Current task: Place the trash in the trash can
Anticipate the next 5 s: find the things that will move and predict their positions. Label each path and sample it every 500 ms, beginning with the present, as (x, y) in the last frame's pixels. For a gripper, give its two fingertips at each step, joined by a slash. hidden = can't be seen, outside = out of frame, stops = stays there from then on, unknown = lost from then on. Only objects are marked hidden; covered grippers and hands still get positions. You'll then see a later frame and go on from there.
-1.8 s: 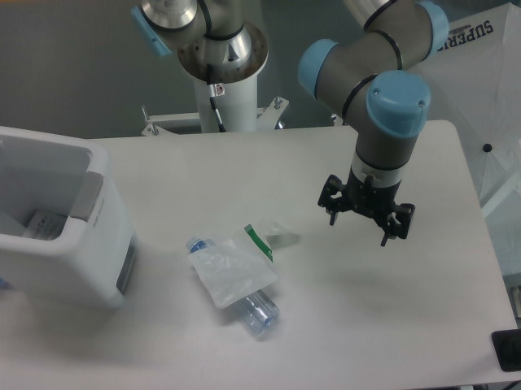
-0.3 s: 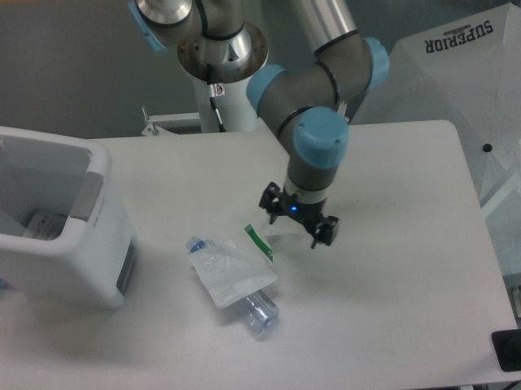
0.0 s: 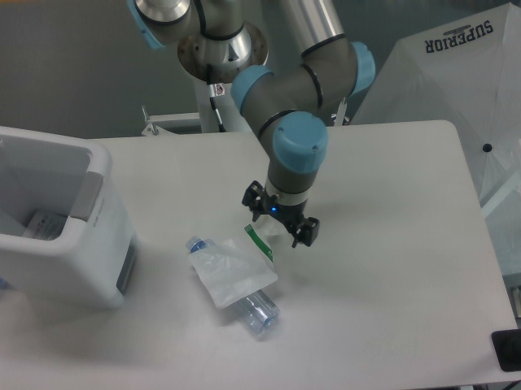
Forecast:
white plastic bag with green stripe: (238, 266) (238, 266) (242, 269) (245, 273) (267, 272) (243, 263) (182, 209) (98, 176) (61, 173) (42, 176) (29, 218)
gripper: (295, 243)/(259, 219) (276, 238)/(242, 214) (259, 230)/(259, 230) (262, 231)/(262, 231) (268, 228)/(268, 228) (236, 223)/(236, 223) (174, 167)/(174, 167) (99, 134)/(99, 134) (54, 130)/(54, 130) (46, 134)/(38, 125) (62, 142)/(29, 104)

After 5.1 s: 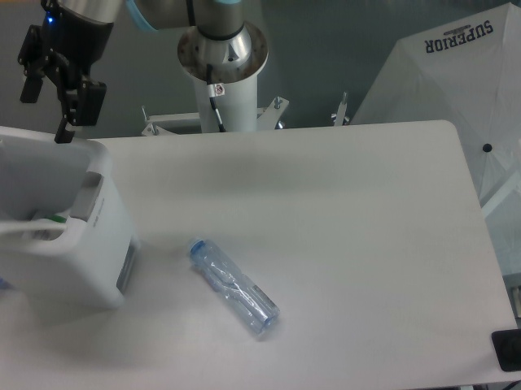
clear plastic bottle: (234, 288) (234, 288) (234, 288) (234, 288) (234, 288) (234, 288) (234, 288) (234, 288) (238, 285) (243, 292) (236, 310)
gripper: (61, 140)/(28, 102) (78, 148)/(42, 111) (224, 196)/(172, 170) (292, 244)/(241, 233) (299, 285)/(250, 285) (287, 293)/(242, 301) (281, 297)/(237, 308) (274, 298)/(232, 310) (262, 302)/(235, 309) (263, 310)/(238, 316) (264, 334)/(232, 340)

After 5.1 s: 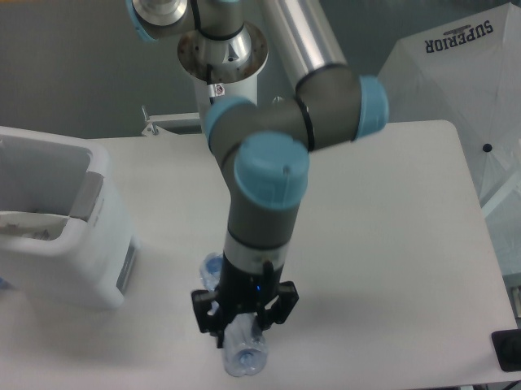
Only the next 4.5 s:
white plastic bag with green stripe: (28, 224) (28, 224) (28, 224) (29, 224) (37, 221) (44, 216) stops
clear plastic bottle: (231, 314) (161, 309) (34, 286) (4, 248) (2, 213) (7, 203) (16, 211) hidden hidden hidden
gripper: (259, 338)/(225, 343) (193, 333)/(147, 327) (62, 314)/(7, 298) outside outside outside (23, 229)/outside (43, 214)/outside (183, 233)/(116, 214) (332, 234)/(273, 226)

